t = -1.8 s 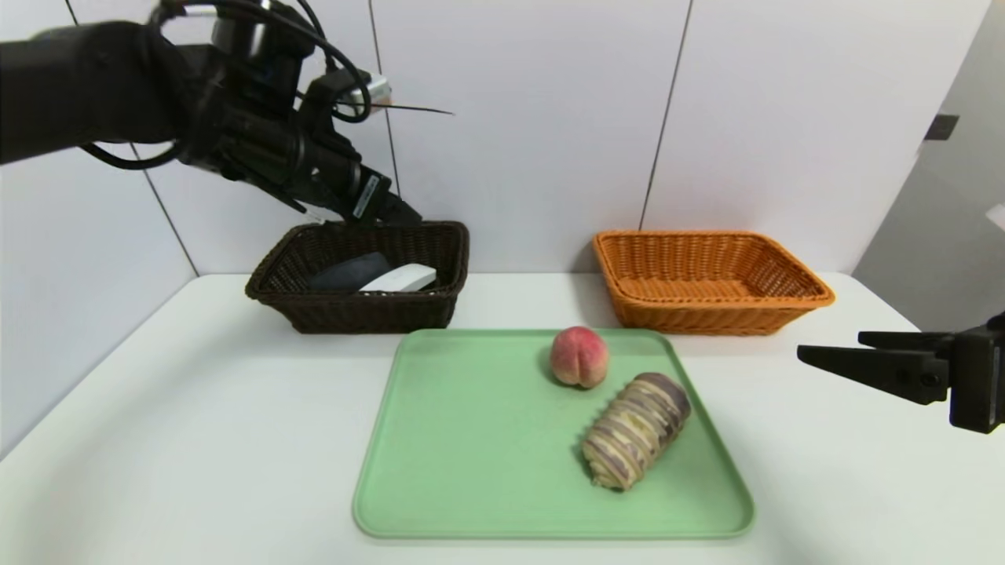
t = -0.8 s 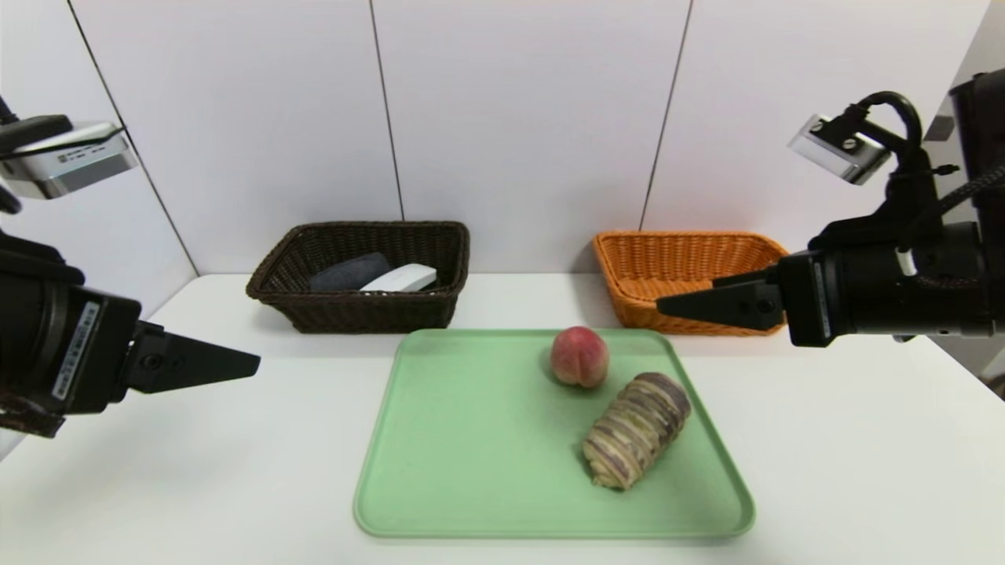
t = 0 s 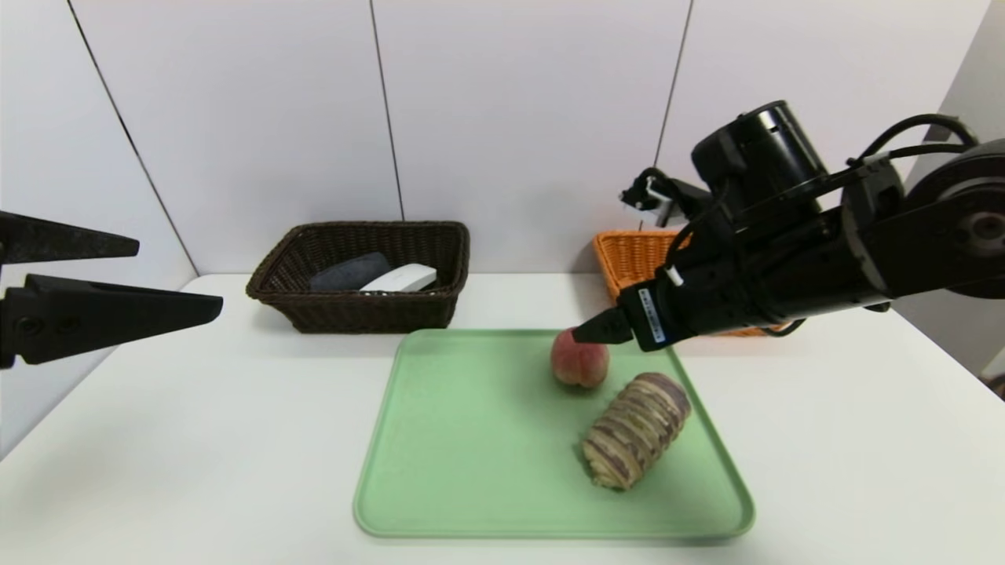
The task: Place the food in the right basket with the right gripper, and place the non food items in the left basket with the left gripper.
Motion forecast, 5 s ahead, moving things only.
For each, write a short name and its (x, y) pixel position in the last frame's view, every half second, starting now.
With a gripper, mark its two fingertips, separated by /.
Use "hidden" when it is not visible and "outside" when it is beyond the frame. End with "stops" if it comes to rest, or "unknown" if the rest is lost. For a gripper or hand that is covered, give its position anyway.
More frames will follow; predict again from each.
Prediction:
pink peach: (579, 356) (579, 356) (579, 356) (580, 354) (582, 348) (583, 341) (601, 320) (644, 275) (687, 231) (707, 226) (704, 258)
robot's left gripper: (122, 250)/(207, 301) (143, 228)/(223, 278) (148, 230)/(228, 281) (144, 233)/(223, 285) stops
robot's right gripper: (583, 337)/(649, 312) (564, 365)/(629, 338) (557, 362)/(619, 336) (553, 364)/(614, 339) (555, 365)/(605, 344) (562, 360)/(600, 344) (568, 305)/(611, 290) (606, 222)/(654, 212) (675, 201)/(724, 196) (688, 228)/(731, 226) (685, 259)/(724, 259)

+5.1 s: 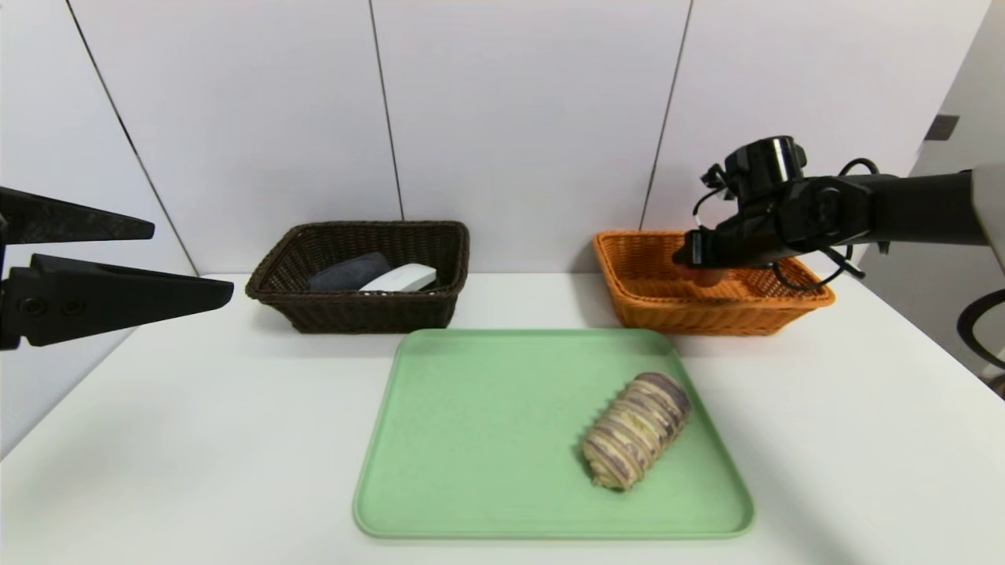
robot's left gripper: (139, 231)/(218, 284) (139, 232)/(218, 285) (138, 231)/(217, 284) (132, 229)/(211, 284) (130, 236)/(206, 292) (132, 242)/(208, 299) (129, 253)/(205, 313) (128, 255)/(204, 314) (126, 256)/(201, 315) (126, 263)/(203, 322) (127, 269)/(205, 326)
robot's right gripper: (684, 262)/(723, 262) (675, 269)/(725, 269) (687, 241)/(749, 239) (714, 211)/(792, 206) (719, 277)/(800, 258) (706, 349)/(783, 319) (673, 386)/(747, 355) (660, 402)/(723, 361) (668, 449)/(683, 370) (663, 442)/(649, 358) (692, 447)/(653, 363)

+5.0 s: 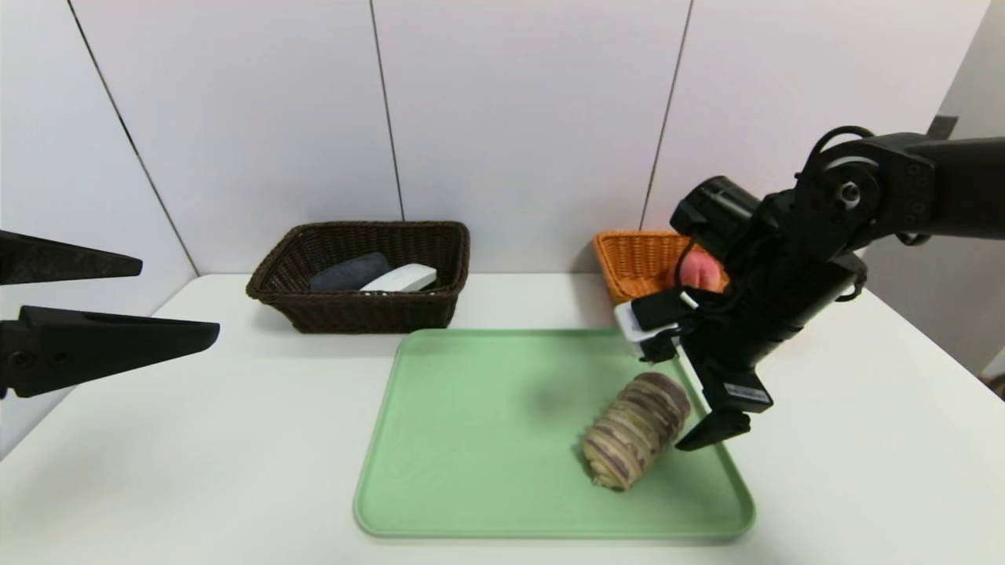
striped bread roll: (636, 430) (636, 430) (636, 430) (636, 430) (634, 423) (634, 411) (653, 337) (671, 284) (689, 240) (675, 245) (659, 253)
robot's left gripper: (127, 269)/(205, 326) (130, 274)/(207, 331) (123, 273)/(201, 330) (111, 273)/(189, 331) (105, 271)/(182, 330) (96, 268)/(173, 328) (93, 268)/(169, 329) (96, 276)/(171, 338) (99, 283)/(173, 347) (99, 290)/(173, 354) (100, 295)/(174, 359)
robot's right gripper: (692, 447)/(653, 363) (690, 455)/(643, 373) (675, 459)/(629, 380) (672, 473)/(625, 396) (658, 453)/(634, 413) (642, 408)/(637, 400) (651, 323)/(649, 316) (678, 285)/(678, 280) (695, 242)/(698, 238) (680, 246)/(683, 242) (660, 256)/(666, 250)

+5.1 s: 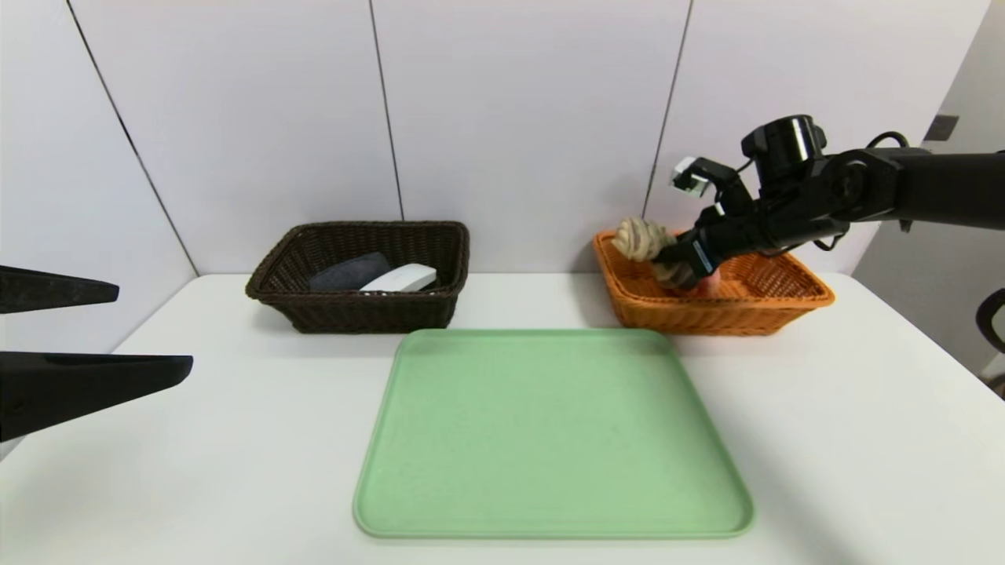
robot's left gripper: (100, 295)/(174, 360) (99, 295)/(173, 359) (98, 294)/(173, 358) (85, 287)/(162, 348) (44, 263)/(142, 307) outside/(45, 313) outside outside outside outside outside
robot's right gripper: (658, 259)/(666, 249) (648, 270)/(671, 246) (654, 261)/(684, 234) (681, 244)/(719, 219) (759, 280)/(816, 255) (911, 289)/outside outside outside outside stops

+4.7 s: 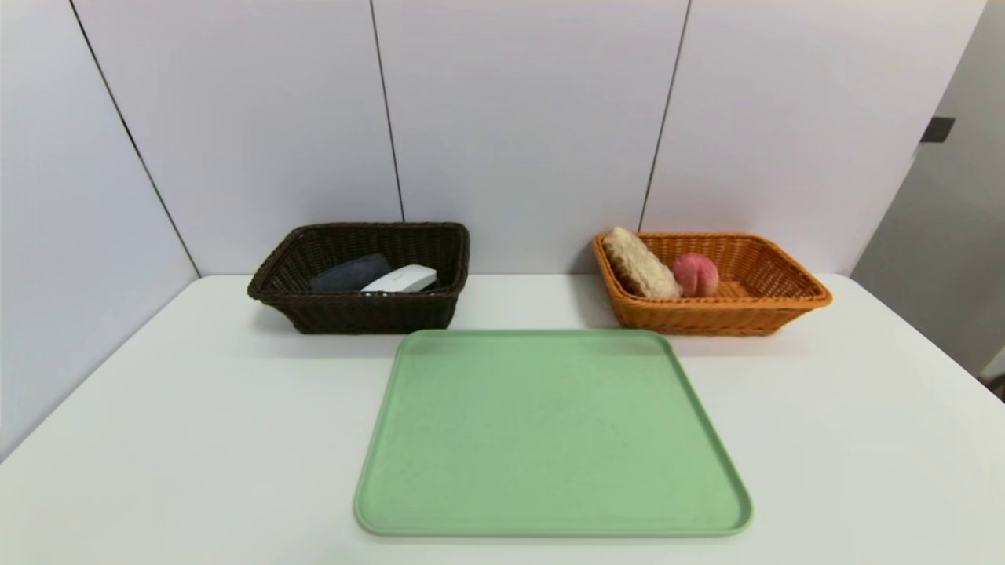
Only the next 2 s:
robot's right gripper: outside (998, 562)/outside outside stops

